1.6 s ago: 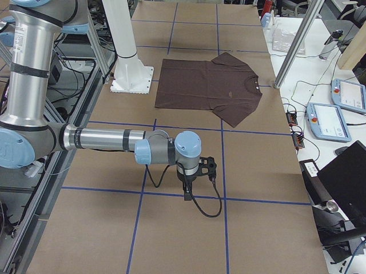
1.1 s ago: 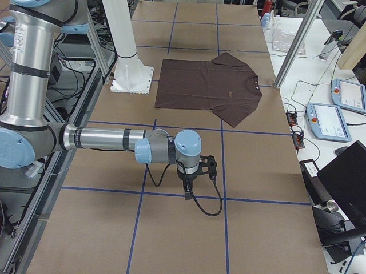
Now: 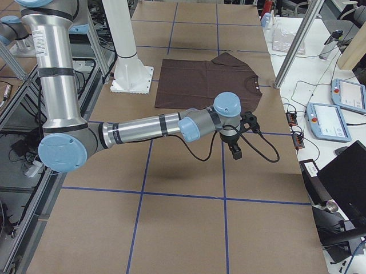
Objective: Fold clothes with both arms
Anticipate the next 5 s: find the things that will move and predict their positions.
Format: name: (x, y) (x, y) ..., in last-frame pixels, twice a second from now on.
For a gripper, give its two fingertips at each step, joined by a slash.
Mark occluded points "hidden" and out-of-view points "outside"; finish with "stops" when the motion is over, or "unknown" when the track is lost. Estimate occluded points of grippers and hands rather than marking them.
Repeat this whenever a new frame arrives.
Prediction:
robot's right gripper: (227, 140)/(235, 157) (238, 120)/(243, 135) (240, 112)/(241, 123) (237, 117)/(238, 126) (236, 118)/(236, 127) (235, 120)/(236, 128) (234, 120)/(235, 128) (234, 121)/(235, 128) (236, 119)/(237, 119) (238, 104)/(238, 104) (236, 96)/(236, 96)

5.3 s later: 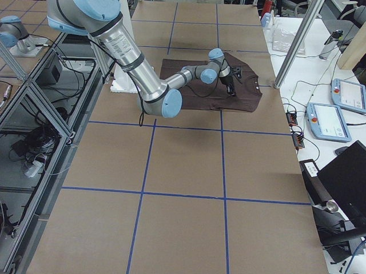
robot's left gripper: outside outside (225, 4)/(220, 7) (226, 25)/(226, 27) (227, 45)/(227, 48) (228, 51)/(228, 54) (227, 52)/(228, 54) stops
robot's right gripper: (234, 95)/(234, 96) (237, 87)/(237, 95) (239, 86)/(242, 97) (239, 102)/(244, 114) (238, 108)/(244, 121) stops

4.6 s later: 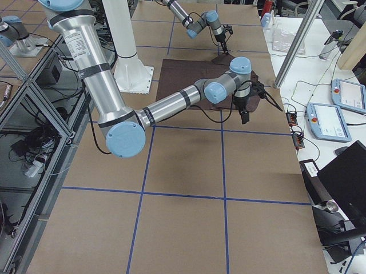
robot's left gripper: (226, 53)/(227, 55) (227, 54)/(227, 54) (226, 57)/(226, 57) (226, 64)/(226, 65) (227, 67)/(227, 67) (227, 67)/(227, 68) (226, 63)/(227, 68) (218, 53)/(217, 59) (199, 53)/(197, 57) (177, 54)/(176, 58) (163, 60)/(163, 63)
robot's right gripper: (238, 110)/(244, 123) (238, 110)/(244, 123) (238, 110)/(244, 123) (238, 110)/(244, 123) (238, 110)/(243, 123) (237, 110)/(243, 123) (237, 108)/(242, 121) (219, 95)/(221, 108) (188, 86)/(187, 97) (170, 84)/(167, 96) (168, 84)/(165, 96)

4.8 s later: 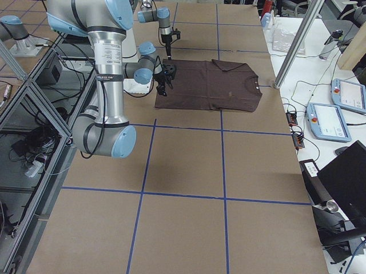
robot's right gripper: (169, 84)/(166, 96) (168, 85)/(165, 96) (168, 85)/(165, 96) (168, 85)/(165, 96) (169, 85)/(166, 96) (169, 85)/(166, 96) (169, 85)/(166, 96) (169, 86)/(166, 96) (167, 92)/(163, 100) (161, 98)/(157, 104) (158, 102)/(155, 107)

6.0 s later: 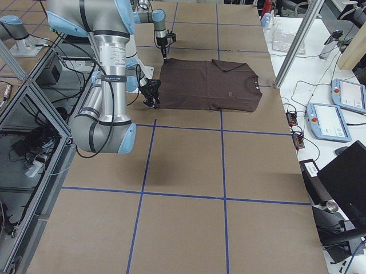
dark brown T-shirt: (208, 85) (206, 83) (204, 82) (202, 80) (200, 79) (198, 79) (203, 80) (207, 81) (210, 81) stops
robot's left gripper: (165, 62)/(165, 62) (165, 62)/(165, 62) (165, 62)/(165, 62) (159, 43)/(159, 43) (161, 27)/(161, 27) (182, 29)/(182, 29) (201, 32)/(201, 32) (216, 44)/(216, 44) (224, 53)/(224, 53) (225, 56)/(225, 56) (225, 55)/(225, 57)
robot's right gripper: (159, 104)/(156, 109) (158, 105)/(158, 105) (160, 103)/(159, 103) (158, 84)/(157, 84) (156, 69)/(156, 69) (175, 68)/(174, 68) (203, 77)/(203, 77) (225, 86)/(224, 86) (234, 95)/(234, 96) (234, 100)/(234, 100) (233, 103)/(233, 105)

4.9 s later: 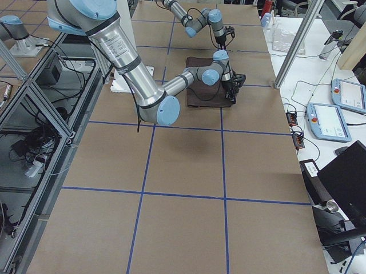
dark brown T-shirt: (211, 82) (211, 82) (211, 82) (211, 82) (211, 82) (211, 82) (211, 82) (211, 82) (213, 78) (221, 73) (230, 68)
robot's left gripper: (225, 55)/(225, 56) (222, 49)/(221, 55) (206, 51)/(205, 56) (196, 55)/(195, 57) (191, 58)/(191, 60) (190, 58)/(190, 61) (190, 59)/(190, 61) (190, 60)/(190, 60) (200, 54)/(200, 55) (230, 48)/(230, 49) (246, 48)/(246, 49)
robot's right gripper: (234, 103)/(233, 104) (233, 97)/(232, 104) (230, 94)/(229, 104) stops

